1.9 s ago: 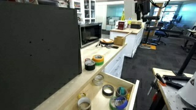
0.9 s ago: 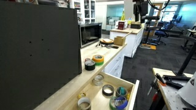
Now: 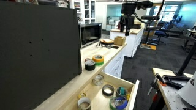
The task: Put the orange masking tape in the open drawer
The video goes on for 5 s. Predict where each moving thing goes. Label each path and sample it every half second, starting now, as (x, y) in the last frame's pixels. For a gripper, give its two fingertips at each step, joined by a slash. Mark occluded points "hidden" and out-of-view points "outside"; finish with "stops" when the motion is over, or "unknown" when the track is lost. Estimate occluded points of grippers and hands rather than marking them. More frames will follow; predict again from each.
gripper: (122, 32)/(126, 35) (121, 35)/(125, 39) (120, 38)/(125, 42) (114, 46)/(118, 51) (108, 51)/(111, 56) (103, 51)/(105, 56) (101, 51)/(104, 56) (101, 55)/(104, 60) (100, 56)/(103, 62) stops

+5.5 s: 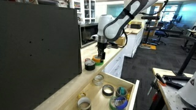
orange masking tape roll: (98, 59) (98, 59) (98, 58) (98, 58) (98, 57) (103, 59) (109, 64) (114, 71) (114, 81) (109, 88) (104, 93)
gripper: (99, 56)/(101, 62) (99, 58)/(101, 63) (98, 59)/(99, 61) (98, 60)/(99, 61) (99, 59)/(99, 60) (105, 61)/(106, 62) (112, 65)/(113, 67) (118, 74)/(119, 75) (120, 84)/(122, 85) (113, 92)/(115, 94) (105, 96)/(107, 98)

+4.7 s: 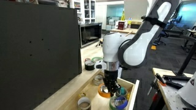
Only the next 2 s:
orange masking tape roll: (106, 90) (103, 94) (102, 97) stops
gripper: (110, 94)/(112, 96) (104, 97)/(105, 99) (100, 98)/(104, 101) (97, 91)/(104, 97) (105, 81)/(114, 87)

